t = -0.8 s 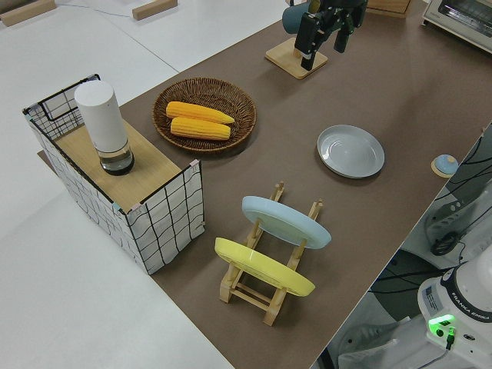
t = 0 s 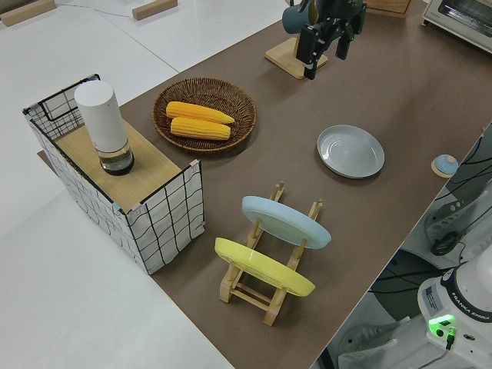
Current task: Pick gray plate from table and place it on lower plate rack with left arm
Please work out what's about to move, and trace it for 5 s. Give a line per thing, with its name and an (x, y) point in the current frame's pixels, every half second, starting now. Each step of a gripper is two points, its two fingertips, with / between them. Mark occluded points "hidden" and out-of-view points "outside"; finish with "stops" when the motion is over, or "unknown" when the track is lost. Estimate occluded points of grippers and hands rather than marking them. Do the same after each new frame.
gray plate: (351, 151) (351, 151) (351, 151) (351, 151) (351, 151) (350, 151) (349, 148) (347, 144) (346, 138) (349, 118) (339, 127)
black robot gripper: (310, 78)/(341, 58) (309, 100)/(336, 80) (307, 123)/(331, 101) (318, 151)/(339, 129) (323, 171)/(341, 149) (320, 177)/(337, 155) (323, 169)/(336, 153) (327, 160)/(334, 150) (330, 150)/(333, 145) (331, 129)/(335, 125) (321, 128)/(325, 124)

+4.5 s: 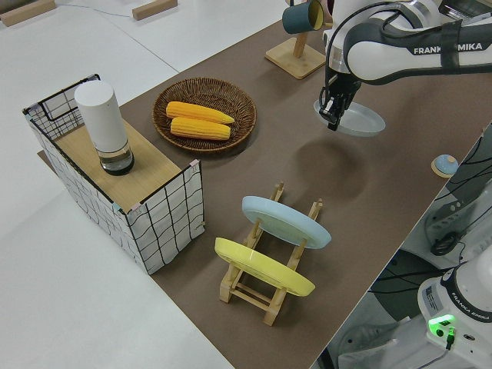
gray plate: (350, 118) (339, 126) (329, 134) (319, 143) (311, 156) (304, 168) (302, 176) (302, 181) (303, 187) stops
black robot gripper: (332, 129)/(335, 125) (322, 128)/(326, 124) (312, 128)/(316, 123) (303, 128)/(307, 124) (299, 139)/(303, 135) (296, 151)/(300, 147) (294, 155)/(298, 154) (294, 157)/(299, 158) (294, 158)/(299, 163) (299, 142)/(308, 145) (304, 123)/(318, 123)

